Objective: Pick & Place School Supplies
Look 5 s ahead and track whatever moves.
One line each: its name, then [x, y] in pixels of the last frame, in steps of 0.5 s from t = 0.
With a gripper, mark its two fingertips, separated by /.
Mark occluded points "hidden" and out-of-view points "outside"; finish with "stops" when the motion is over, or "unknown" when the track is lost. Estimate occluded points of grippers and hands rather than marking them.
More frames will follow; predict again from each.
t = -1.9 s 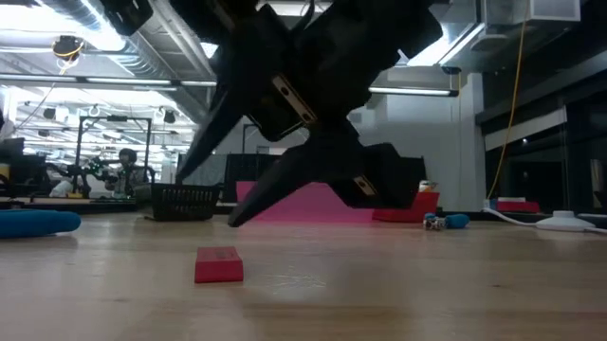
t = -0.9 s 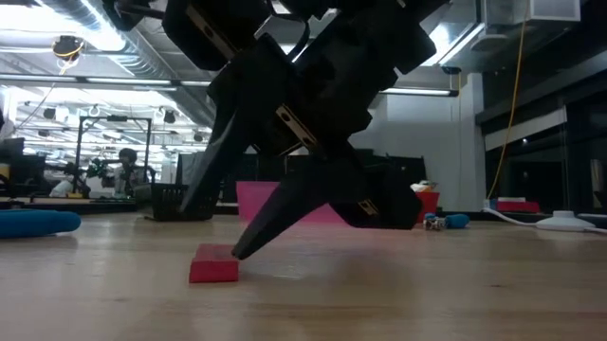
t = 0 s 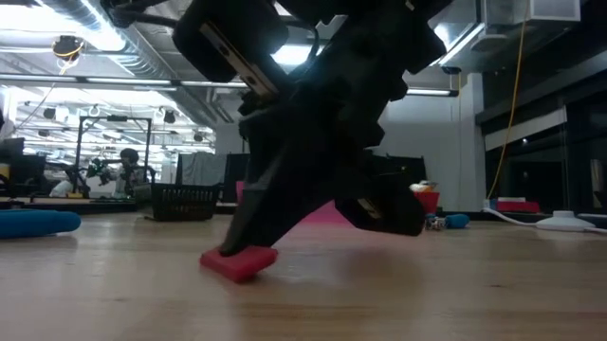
red eraser: [239, 262] [175, 3] hidden hidden hidden hidden [171, 55] [174, 92] [178, 139] [176, 161] [173, 177]
robot's left gripper: outside [148, 21]/outside outside outside outside outside [199, 22]/[199, 21] [169, 111]/[170, 111] [177, 145]/[177, 145] [173, 164]/[174, 164] [166, 184]/[166, 184]
robot's right gripper: [234, 261]/[237, 264] [180, 15]/[182, 17] outside outside outside outside outside/[271, 23] [265, 2]/[299, 28] outside/[300, 20] outside/[301, 12] outside/[299, 10]

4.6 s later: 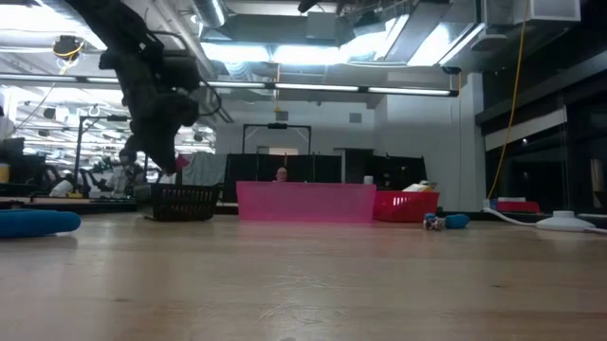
red eraser: [175, 165] [173, 180] hidden hidden hidden hidden hidden hidden hidden hidden hidden
blue-handled scissors: [34, 224] [34, 224] [34, 224] [34, 224] [34, 224] [34, 224] [34, 224] [31, 215] [124, 89] hidden hidden
robot's left gripper: [172, 169]/[172, 168] [166, 184]/[166, 184] [167, 185]/[173, 180] [181, 117]/[176, 94] [100, 89]/[90, 66] [84, 118]/[70, 104] [51, 181]/[55, 179] [11, 233]/[17, 236] [95, 178]/[96, 176] outside outside
robot's right gripper: outside/[301, 11] outside/[299, 10] outside/[298, 9] outside/[299, 10] outside/[299, 12] outside outside outside outside outside outside

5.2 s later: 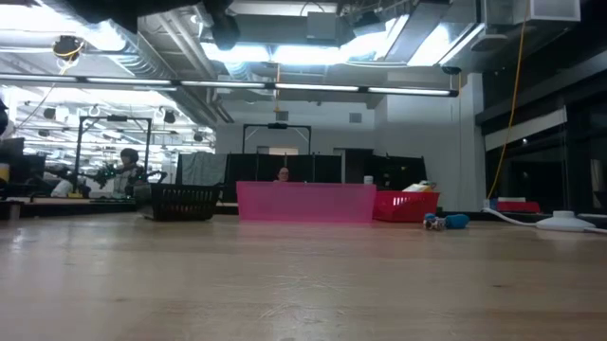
blue-handled scissors: hidden hidden hidden hidden [301, 105] [314, 127] [337, 163] [313, 169] hidden hidden hidden
robot's right gripper: outside outside outside outside [273, 32]/[277, 37] [320, 145]/[323, 147] [323, 161]/[324, 162] [300, 167]/[302, 168] [306, 185]/[307, 185] [292, 176]/[299, 180] [334, 126]/[347, 131]

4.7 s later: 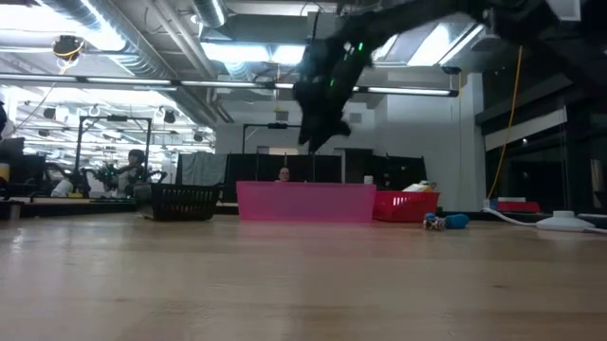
blue-handled scissors: [446, 222] [446, 222] [446, 222] [446, 222] [446, 222] [446, 222] [446, 222] [443, 222] [430, 202] [374, 138] [329, 155]
robot's right gripper: [297, 148]/[306, 156] [352, 132]/[368, 136] [400, 181]/[421, 184] [409, 204]/[430, 206] [412, 216]/[432, 216] [418, 206]/[438, 206] [414, 206]/[434, 206] [426, 228]/[446, 228] [422, 223]/[428, 223] [366, 118]/[368, 120] [323, 153]/[323, 153]

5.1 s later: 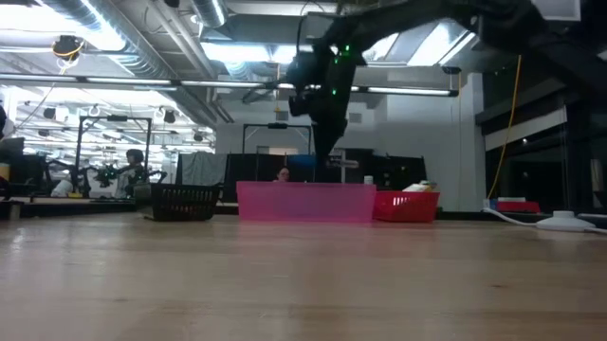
blue-handled scissors: [321, 162] [317, 185] [314, 204] [311, 205] stops
robot's left gripper: outside outside outside outside [130, 1]/outside [152, 45]/[143, 30] [153, 75]/[143, 63] [163, 102]/[157, 94] stops
robot's right gripper: [320, 161]/[321, 161] [317, 188]/[318, 188] [310, 194]/[312, 195] [288, 159]/[297, 168] [294, 46]/[301, 62] outside/[355, 6] outside outside [357, 47]/[369, 69] [367, 80]/[364, 97] [445, 96]/[437, 112]

